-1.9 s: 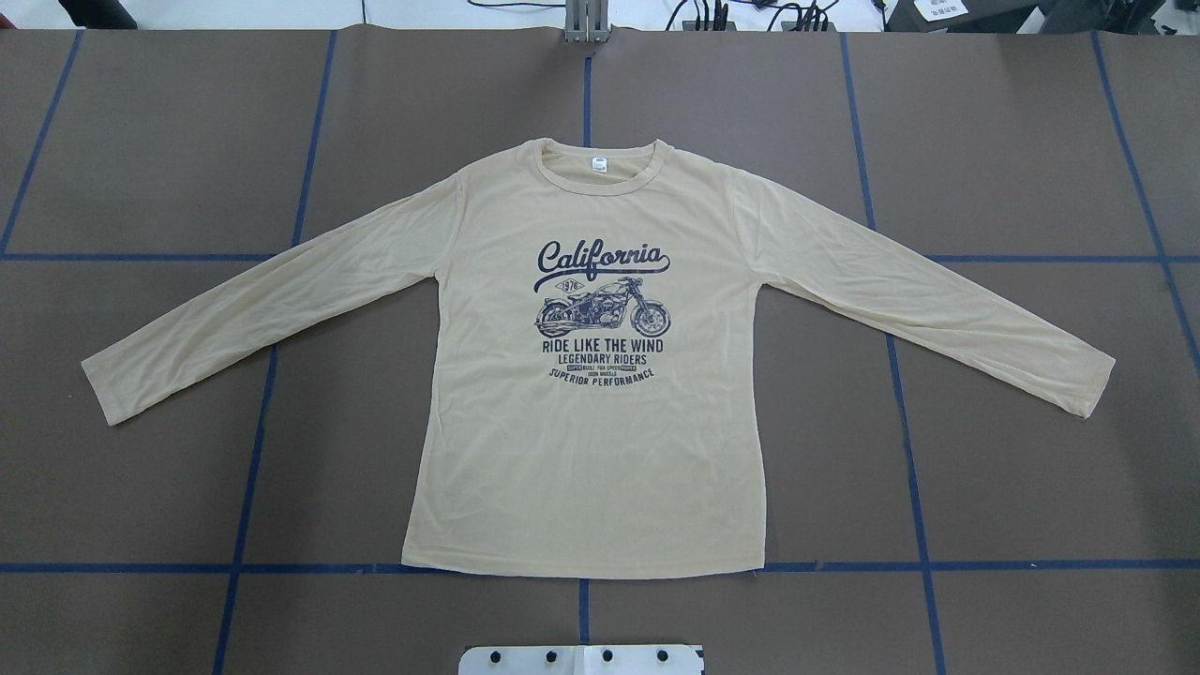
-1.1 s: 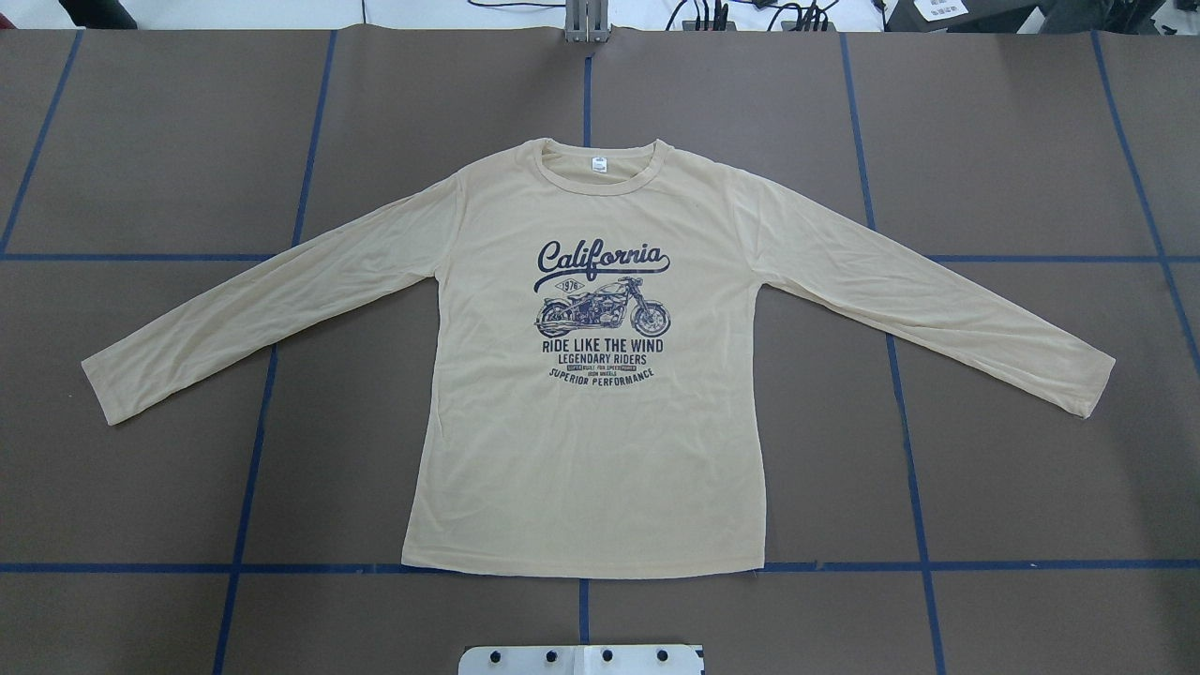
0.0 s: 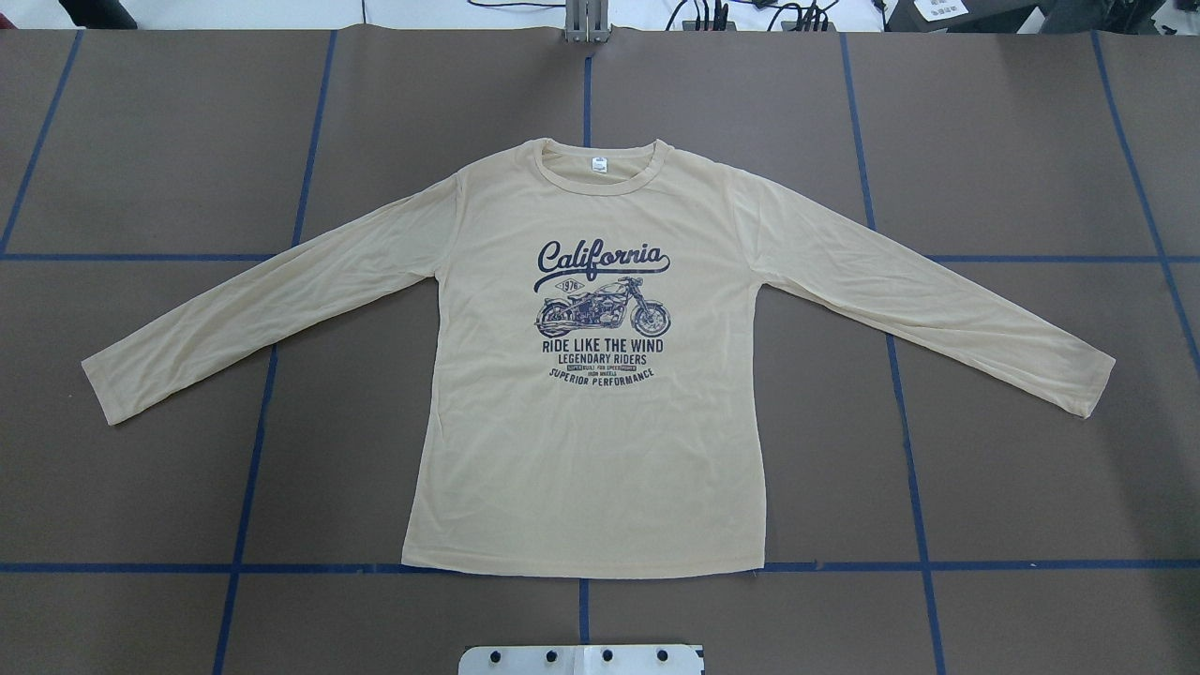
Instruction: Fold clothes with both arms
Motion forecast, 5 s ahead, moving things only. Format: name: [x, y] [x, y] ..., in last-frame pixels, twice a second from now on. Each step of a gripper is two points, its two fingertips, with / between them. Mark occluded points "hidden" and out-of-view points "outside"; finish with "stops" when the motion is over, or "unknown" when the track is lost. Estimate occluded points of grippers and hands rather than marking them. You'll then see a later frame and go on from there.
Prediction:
cream long-sleeve shirt: [596, 351] [596, 351] [596, 351] [596, 351] [596, 351] [596, 351] [596, 351] [595, 351] [586, 350] [564, 351] [552, 354]
robot's right gripper: outside outside [1134, 308]/[1198, 305] [1086, 335]/[1142, 335] [1085, 355]/[1126, 353] [1089, 358]/[1122, 357] [1092, 359]/[1105, 358] [1077, 346]/[1078, 346] [1001, 258]/[1002, 258] [787, 151]/[788, 152] [589, 119]/[590, 119]

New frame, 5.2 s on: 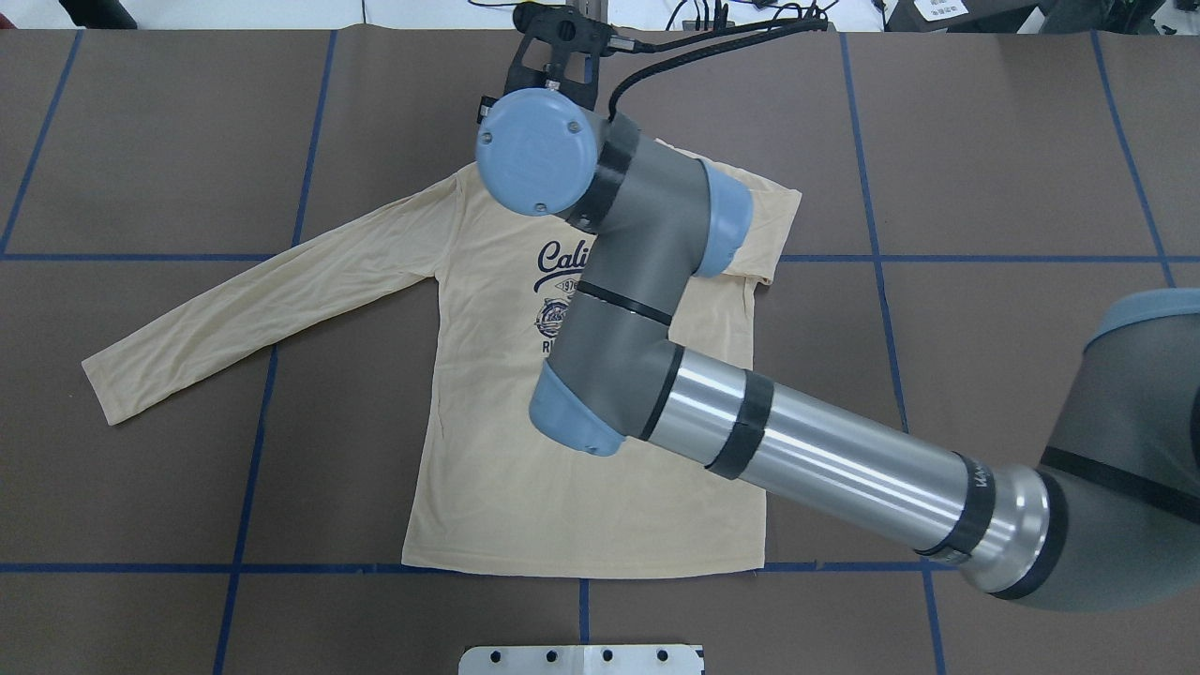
robot's left gripper: outside outside outside outside outside/[34, 206] [86, 254]/[154, 279] [71, 327]/[140, 351] [62, 369]/[126, 393] [100, 396]/[138, 411] stops
robot's right gripper: [542, 122]/[544, 122] [437, 139]/[441, 141] [369, 122]/[427, 145] [453, 94]/[528, 115] [594, 100]/[672, 110] [835, 161]/[916, 156] [1058, 240]/[1138, 226] [1158, 286]/outside stops

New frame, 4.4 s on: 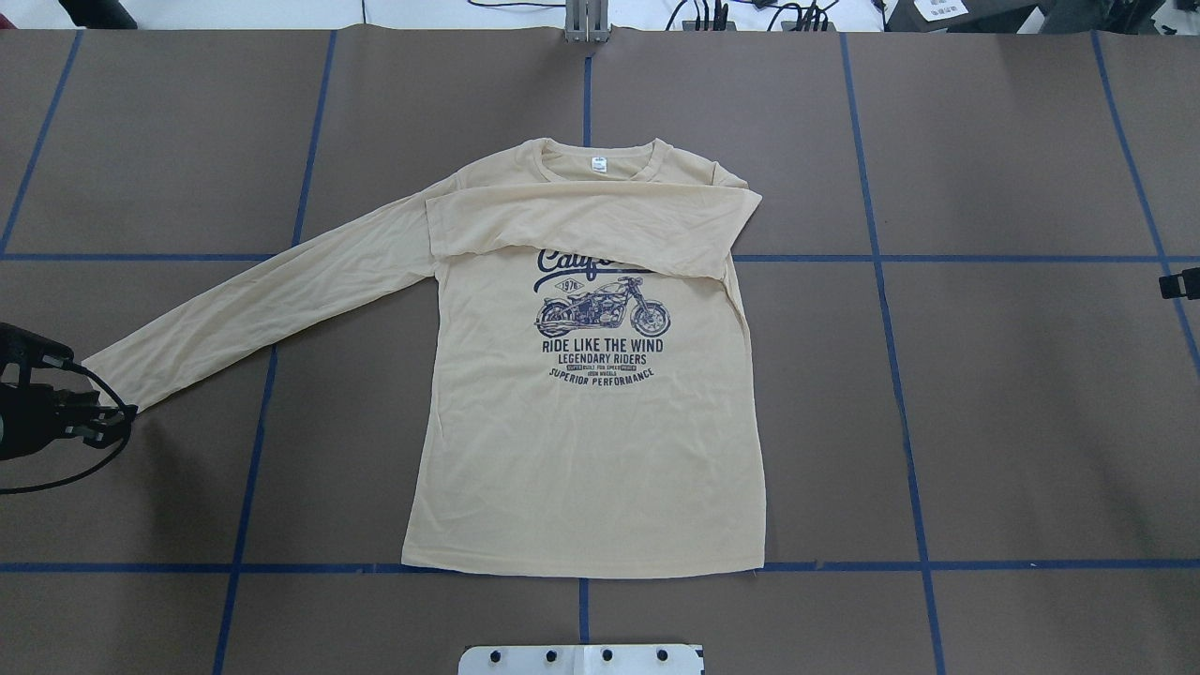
cream long-sleeve shirt: [544, 356] [544, 356] [544, 356] [544, 356] [544, 356] [544, 356] [548, 356] [564, 356] [578, 357] stops
robot's left gripper: [100, 399]/[135, 413] [100, 401]/[132, 414] [99, 402]/[130, 414] [101, 404]/[128, 414] [104, 406]/[127, 415] [117, 409]/[117, 409] [134, 402]/[134, 402] [229, 341]/[229, 341] [392, 249]/[393, 249] [573, 154]/[573, 154] [691, 146]/[691, 146]

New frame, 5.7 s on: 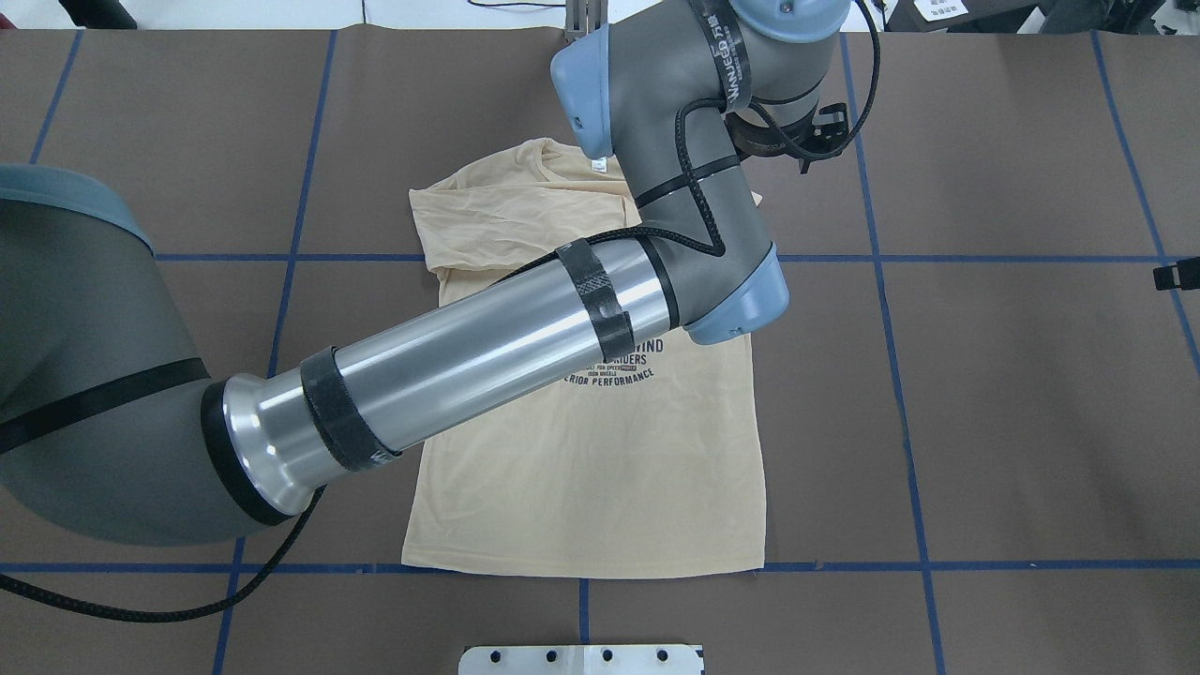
robot's left gripper: [725, 174]/[794, 168] [607, 214]/[682, 223] [444, 278]/[516, 300] [365, 390]/[437, 407] [375, 493]/[443, 502] [405, 536]/[439, 540] [402, 542]/[435, 546] [402, 549]/[431, 553] [420, 557]/[422, 557] stops
robot's right gripper: [1156, 278]/outside [1103, 271]/[1177, 272] [977, 333]/[1053, 340] [871, 437]/[948, 445] [792, 480]/[875, 490] [769, 497]/[852, 506] [768, 498]/[851, 507] [768, 497]/[851, 507] [769, 498]/[852, 508] [752, 514]/[827, 526] [752, 550]/[792, 557]

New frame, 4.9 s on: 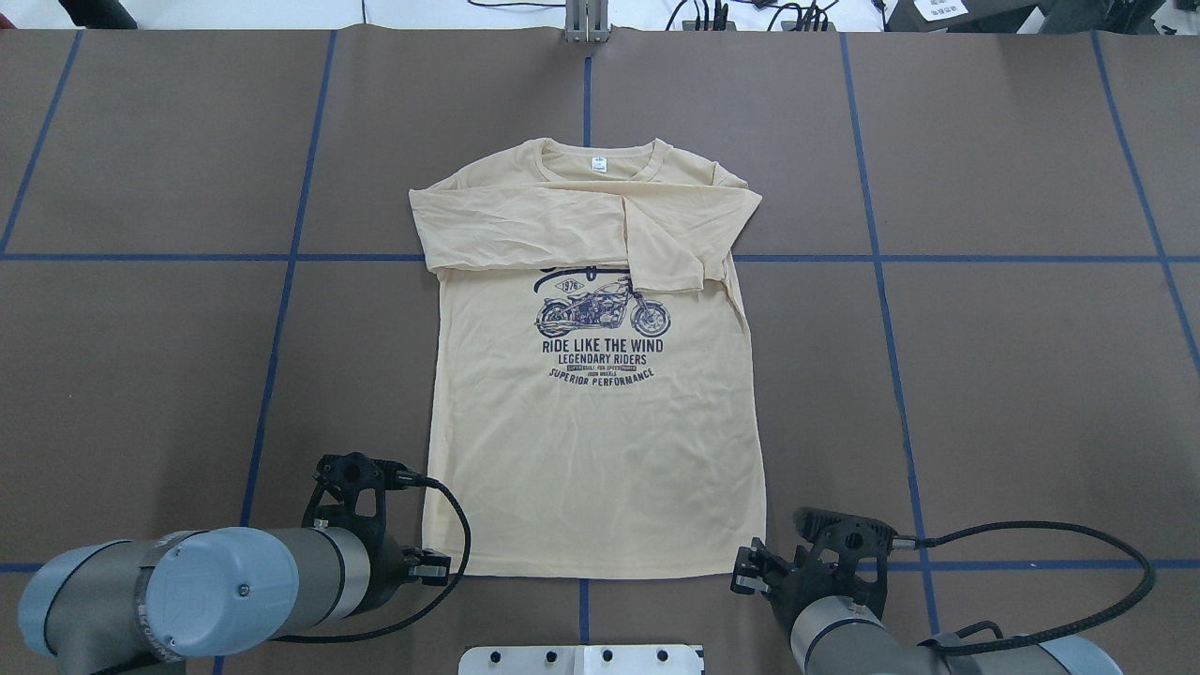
cream long-sleeve shirt: [589, 360] [589, 360] [589, 360] [590, 373] [596, 418] [602, 460] [598, 460] [594, 391] [593, 369] stops
robot's left gripper: [428, 557]/[429, 557] [427, 557]/[428, 557] [427, 557]/[429, 557] [429, 555]/[430, 556] [425, 575]/[426, 575] [384, 644]/[386, 644] [404, 586]/[406, 587] [413, 373]/[414, 374] [398, 273]/[399, 274] [419, 265]/[420, 265] [406, 259]/[436, 268]
robot's right gripper: [752, 544]/[799, 552] [744, 558]/[779, 564] [743, 560]/[773, 565] [740, 556]/[742, 556] [773, 546]/[774, 546] [844, 626]/[846, 627] [805, 538]/[806, 539] [762, 369]/[763, 370] [763, 283]/[764, 284] [739, 261]/[740, 262] [728, 237]/[750, 241]

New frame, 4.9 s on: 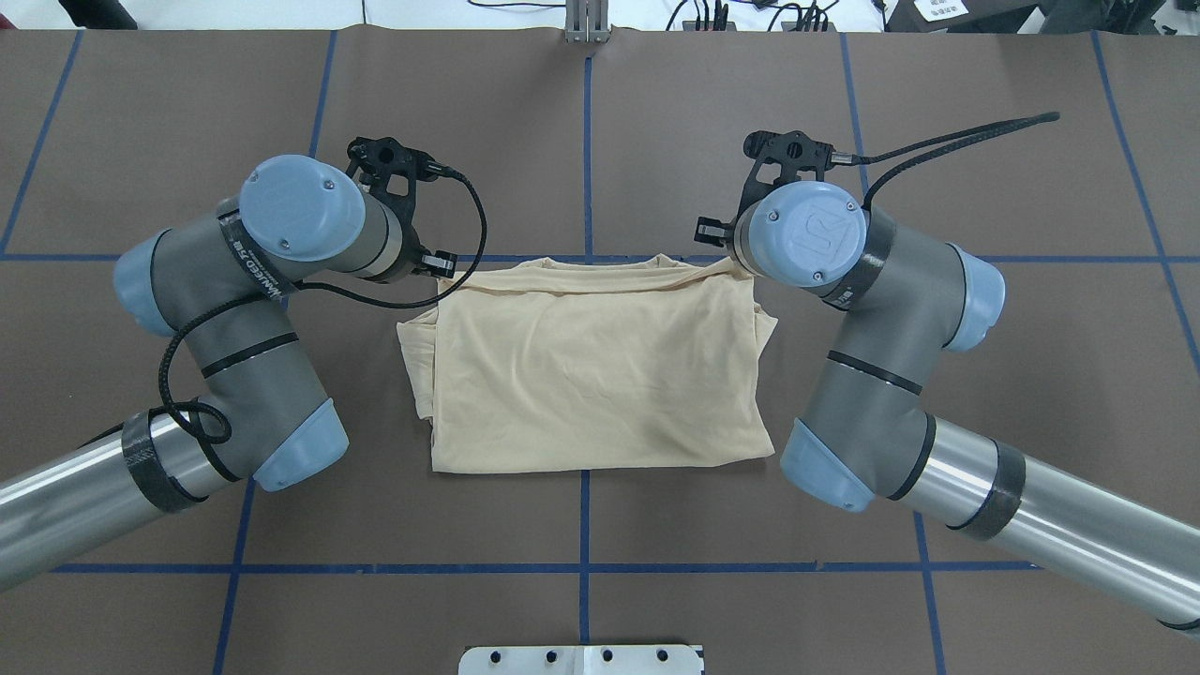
cream long-sleeve shirt: [593, 366] [593, 366] [593, 366] [593, 366] [593, 366] [593, 366] [593, 366] [593, 366] [580, 355] [532, 323] [495, 273]
robot's left gripper: [415, 263]/[428, 267] [366, 278]/[432, 298] [399, 409]/[467, 422] [422, 464]/[477, 474] [429, 465]/[477, 473] [428, 456]/[470, 464] [430, 456]/[465, 462] [449, 455]/[450, 455] [406, 373]/[407, 373] [397, 206]/[398, 206] [411, 120]/[416, 122]
robot's right gripper: [736, 243]/[746, 245] [730, 231]/[797, 241] [799, 262]/[873, 266] [819, 266]/[891, 268] stops

